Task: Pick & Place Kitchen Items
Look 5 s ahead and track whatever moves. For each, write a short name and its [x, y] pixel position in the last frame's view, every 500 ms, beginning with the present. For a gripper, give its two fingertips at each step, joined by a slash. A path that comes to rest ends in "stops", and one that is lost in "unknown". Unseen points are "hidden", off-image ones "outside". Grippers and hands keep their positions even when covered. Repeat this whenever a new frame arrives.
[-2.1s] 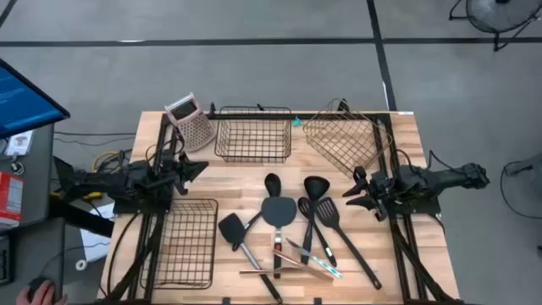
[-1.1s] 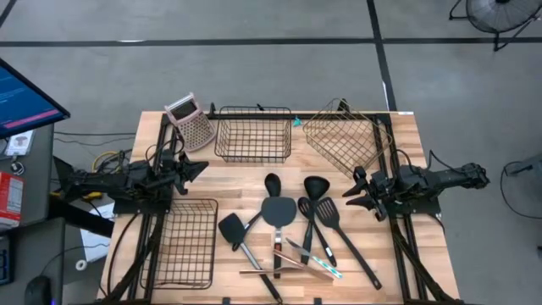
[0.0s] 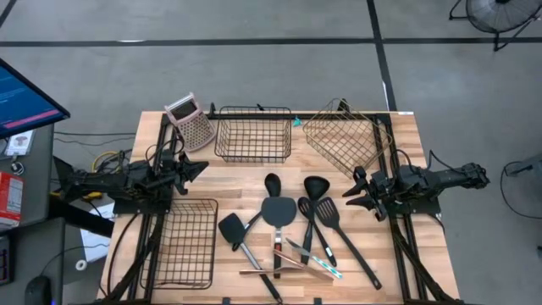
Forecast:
black slotted spatula: [345, 238] [345, 238] [345, 238] [345, 238] [345, 238] [345, 238] [347, 237] [346, 230] [336, 220] [319, 194] [299, 169]
robot's left gripper: [208, 164]/[208, 164] [208, 164]/[208, 164] [203, 158]/[203, 158] [199, 155]/[199, 155] [200, 155]/[199, 156] [201, 155]/[200, 158] [206, 156]/[204, 161] [205, 156]/[204, 160] [205, 156]/[204, 160] [206, 158]/[204, 161] [231, 162]/[231, 167]
robot's right gripper: [345, 203]/[342, 196] [345, 203]/[342, 196] [359, 174]/[355, 168] [352, 155]/[351, 149] [356, 205]/[361, 200] [345, 237]/[354, 225] [345, 240]/[352, 231] [347, 237]/[349, 234] [336, 231]/[338, 229] [309, 192]/[310, 190] [294, 161]/[294, 159]

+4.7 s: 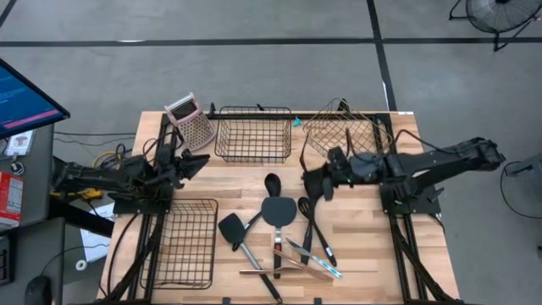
black slotted spatula: [308, 175] [293, 164] [277, 154] [269, 151] [263, 149] [263, 147] [263, 146] [257, 129] [253, 116] [255, 116] [249, 134]
robot's left gripper: [211, 157]/[209, 161] [248, 164]/[248, 171] [269, 165]/[268, 173] [270, 164]/[269, 172] [270, 164]/[269, 171] [270, 166]/[269, 168] [270, 166]/[270, 168] [260, 153]/[260, 154] [252, 135]/[253, 136] [254, 133]/[255, 135] [250, 150]/[251, 149]
robot's right gripper: [301, 176]/[302, 174] [288, 160]/[288, 158] [272, 160]/[272, 158] [259, 157]/[260, 154] [257, 155]/[257, 152] [257, 152]/[258, 149] [261, 145]/[262, 138] [301, 139]/[301, 130] [325, 112]/[330, 104] [377, 70]/[394, 68] [371, 77]/[387, 75]

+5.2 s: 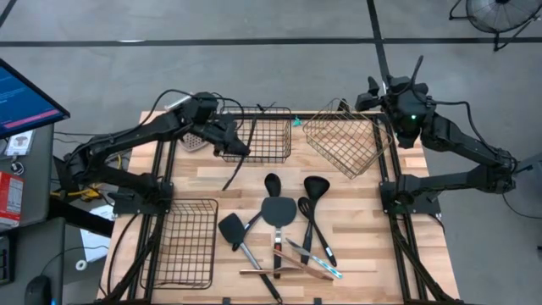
black slotted spatula: [248, 146] [245, 147] [248, 149] [251, 150] [255, 150] [260, 150] [263, 150] [263, 150] [262, 148] [257, 140] [252, 131]
robot's left gripper: [248, 153]/[249, 152] [248, 150]/[249, 148] [246, 148]/[249, 145] [247, 138]/[250, 132] [237, 118]/[237, 112] [232, 141]/[230, 150] [260, 165]/[257, 182] [256, 164]/[257, 181] [253, 163]/[254, 173] [248, 156]/[249, 157] [232, 129]/[232, 129]
robot's right gripper: [370, 78]/[386, 76] [370, 80]/[386, 77] [370, 80]/[386, 77] [369, 81]/[386, 78] [344, 100]/[357, 90] [333, 111]/[344, 100] stops

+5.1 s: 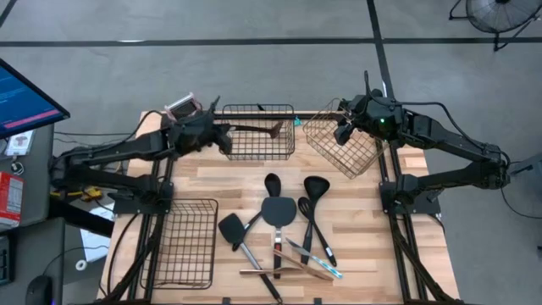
black slotted spatula: [251, 130] [257, 134] [258, 137] [262, 141] stops
black slotted spoon: [316, 229] [316, 229] [316, 229] [316, 229] [316, 229] [316, 229] [316, 229] [316, 229] [318, 229] [318, 230] [318, 212]
black wire basket: [257, 132] [264, 132] stops
robot's left gripper: [230, 126]/[230, 126] [227, 124]/[227, 124] [230, 126]/[230, 126] [230, 127]/[233, 128] [224, 119]/[234, 124] [197, 108]/[204, 116] [191, 114]/[198, 122] [193, 119]/[199, 129] stops
robot's right gripper: [331, 113]/[342, 103] [331, 114]/[342, 103] [331, 114]/[342, 103] [331, 114]/[342, 103] [328, 120]/[338, 109] [330, 175]/[339, 166] [328, 222]/[336, 212] [319, 237]/[327, 227] [318, 236]/[323, 230] [320, 234]/[321, 232] [317, 217]/[318, 215]

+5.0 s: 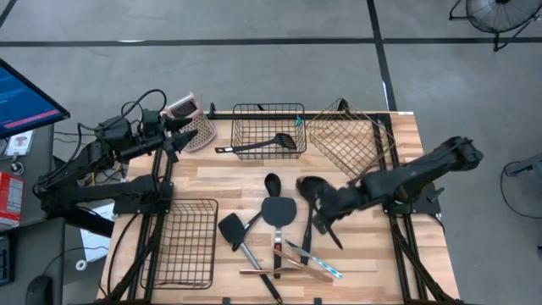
black slotted spoon: [318, 212] [334, 157] [350, 139] [352, 143] [346, 149] [336, 152] stops
robot's right gripper: [317, 217]/[318, 215] [335, 160]/[337, 160] [353, 141]/[355, 140] [354, 147]/[356, 146] [351, 146]/[357, 144] [337, 144]/[347, 138] [353, 218]/[362, 210] [353, 268]/[361, 257] [340, 286]/[346, 274] [336, 299]/[341, 286] [334, 300]/[340, 287]

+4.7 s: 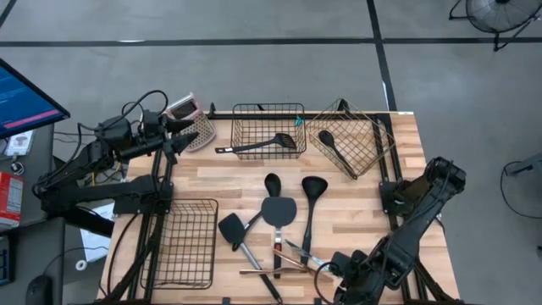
robot's left gripper: [195, 122]/[199, 133] [195, 122]/[199, 133] [195, 122]/[199, 133] [195, 122]/[199, 133] [195, 122]/[199, 133] [195, 122]/[199, 133] [195, 123]/[200, 133] [192, 124]/[197, 135] [183, 123]/[187, 134] stops
robot's right gripper: [335, 299]/[341, 286] [334, 300]/[339, 287] [334, 300]/[339, 286] [329, 284]/[333, 270] [321, 266]/[325, 249] [316, 262]/[321, 246] [312, 260]/[318, 245] [310, 260]/[316, 245] [310, 261]/[316, 246] [312, 266]/[317, 251] [316, 262]/[319, 251]

